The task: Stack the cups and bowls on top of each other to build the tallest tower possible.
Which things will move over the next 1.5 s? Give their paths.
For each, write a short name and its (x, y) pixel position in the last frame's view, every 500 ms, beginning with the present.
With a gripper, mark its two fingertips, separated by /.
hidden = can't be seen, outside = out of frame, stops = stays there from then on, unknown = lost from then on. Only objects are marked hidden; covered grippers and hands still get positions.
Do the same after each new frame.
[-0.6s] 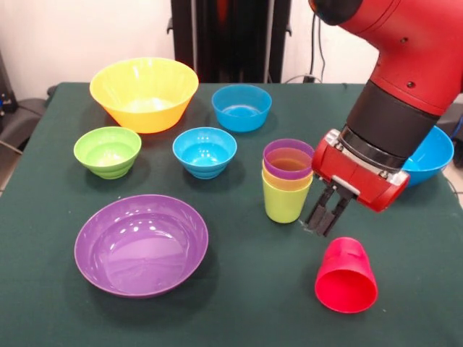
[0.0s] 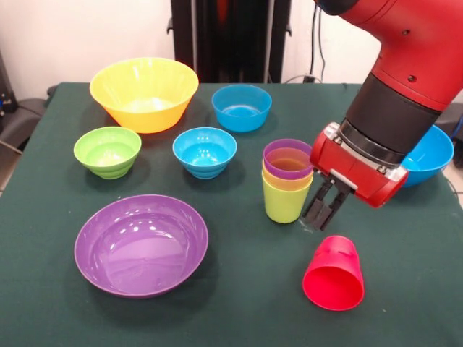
gripper: (314, 227)/(314, 227) (295, 235)/(295, 235) (280, 254)/(280, 254) (291, 246)/(291, 246)

